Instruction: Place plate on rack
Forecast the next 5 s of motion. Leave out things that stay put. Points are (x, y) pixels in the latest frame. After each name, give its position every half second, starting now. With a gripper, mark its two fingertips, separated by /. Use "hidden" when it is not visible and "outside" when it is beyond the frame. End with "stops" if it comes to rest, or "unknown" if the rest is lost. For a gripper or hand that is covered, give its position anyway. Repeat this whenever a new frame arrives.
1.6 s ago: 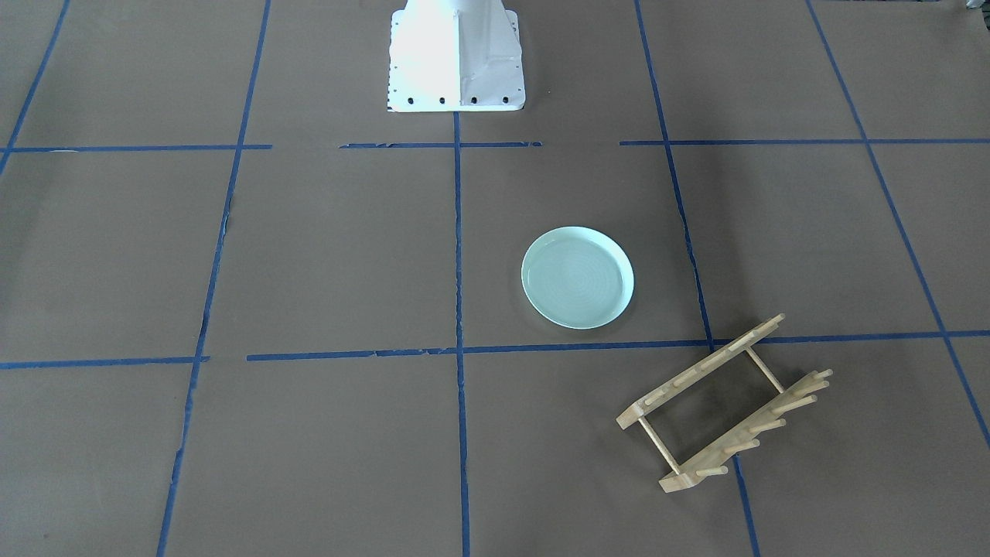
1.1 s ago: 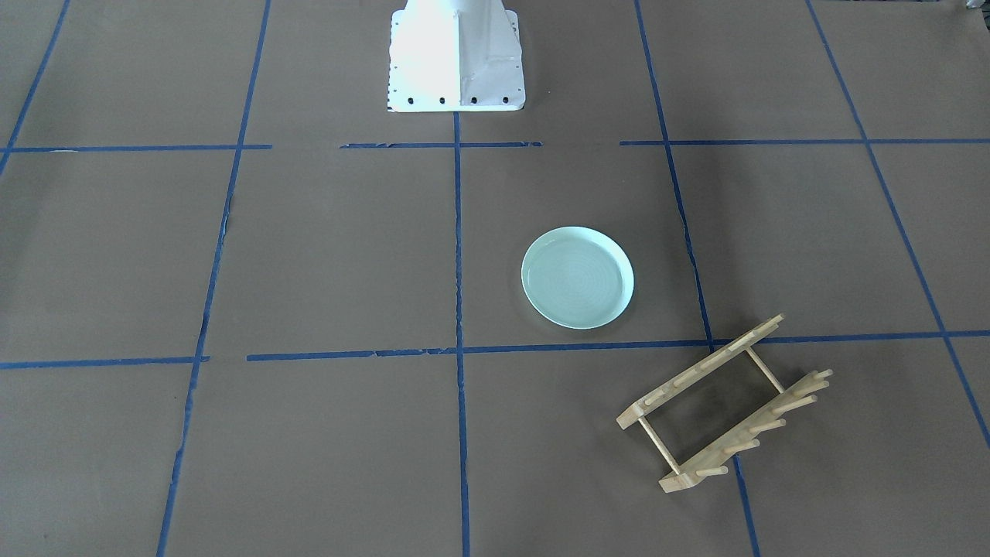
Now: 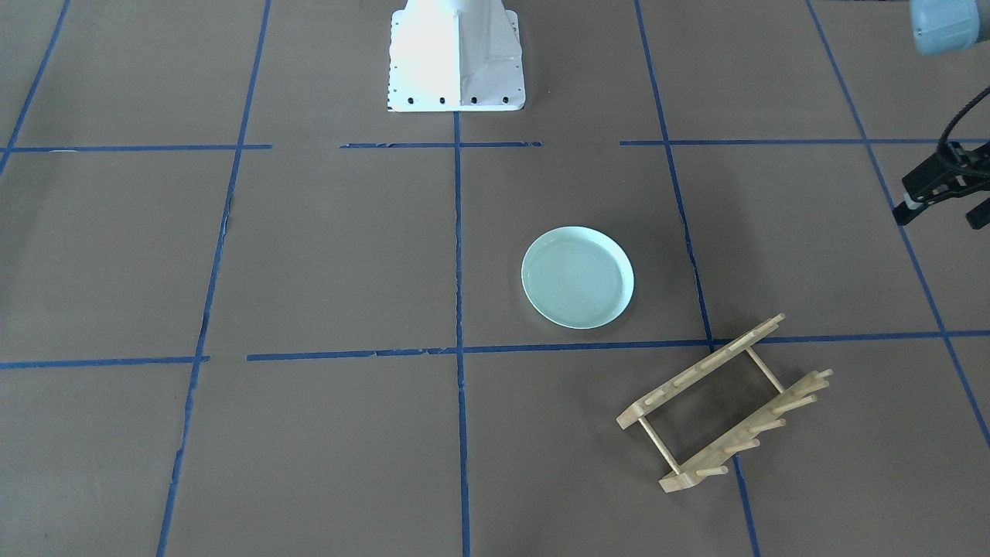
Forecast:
pale green plate: (577, 277) (577, 277) (577, 277) (577, 277) (577, 277) (577, 277) (577, 276) (576, 272) (576, 267) (590, 257) (638, 231)
robot's left gripper: (923, 226)/(856, 223) (753, 227)/(690, 232) (643, 230)/(584, 239) (574, 254)/(519, 266) (559, 277)/(507, 289) (556, 284)/(509, 294) (547, 283)/(510, 290) (540, 284)/(517, 289) (526, 284)/(525, 284) (532, 257)/(530, 257) (576, 222)/(574, 223)

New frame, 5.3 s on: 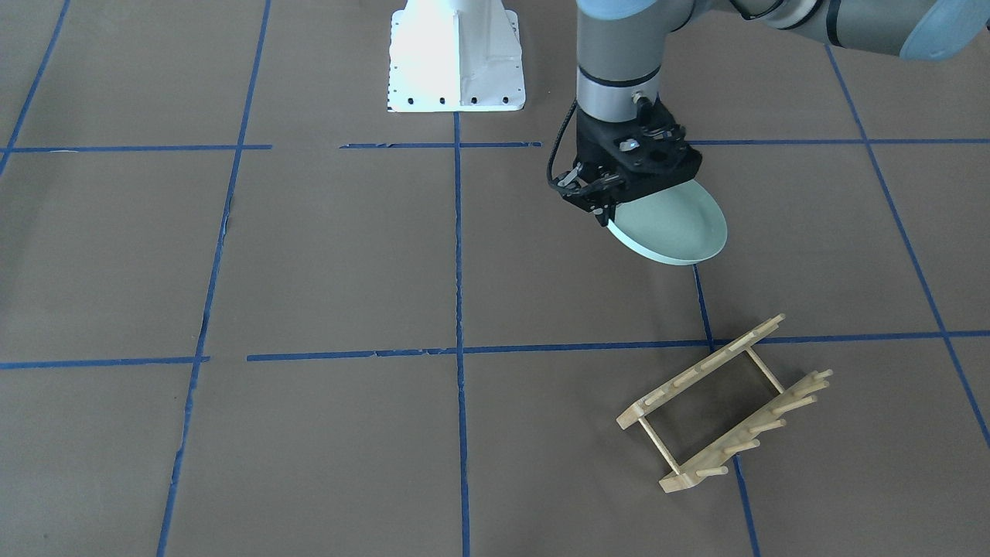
pale green plate: (665, 217) (712, 213) (760, 210) (795, 222) (799, 272) (804, 322) (798, 359) (790, 395) (780, 418) (764, 421) (749, 423)
robot's left gripper: (621, 218)/(619, 218) (692, 175)/(691, 175) (735, 150)/(734, 150) (775, 181)/(774, 180) (806, 248)/(805, 247) (799, 293)/(799, 292) (791, 335)/(790, 334) (785, 370)/(784, 369) (781, 388)/(781, 387) (757, 388)/(757, 388) (740, 391)/(739, 390)

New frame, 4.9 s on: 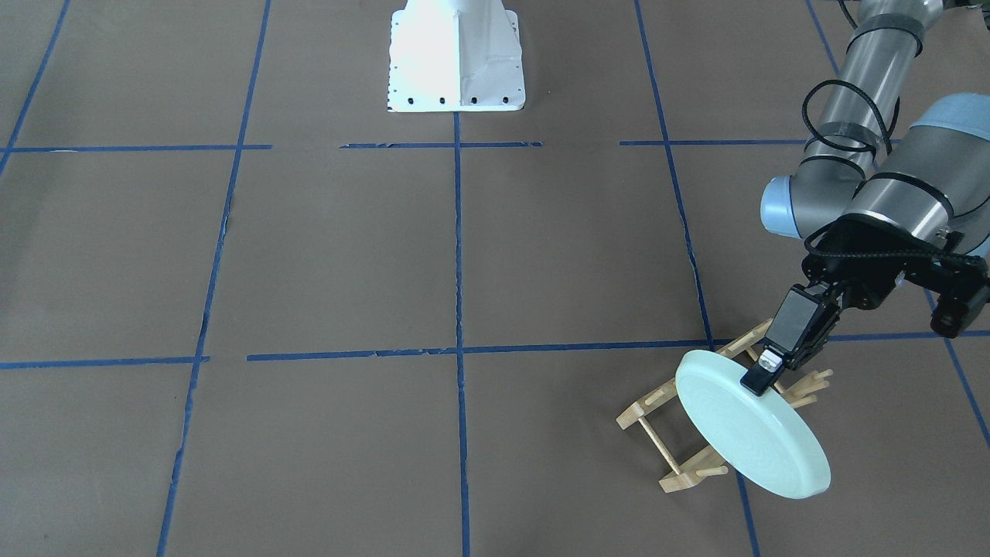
pale green plate: (752, 424) (738, 421) (724, 418) (712, 423) stops
robot's left gripper: (747, 392)/(747, 391) (717, 386)/(716, 385) (719, 391)/(718, 390) (723, 398)/(719, 393) (739, 399)/(722, 382) (764, 408)/(740, 390) (842, 382)/(791, 364) (947, 322)/(876, 305) outside/(916, 271) outside/(953, 246) outside

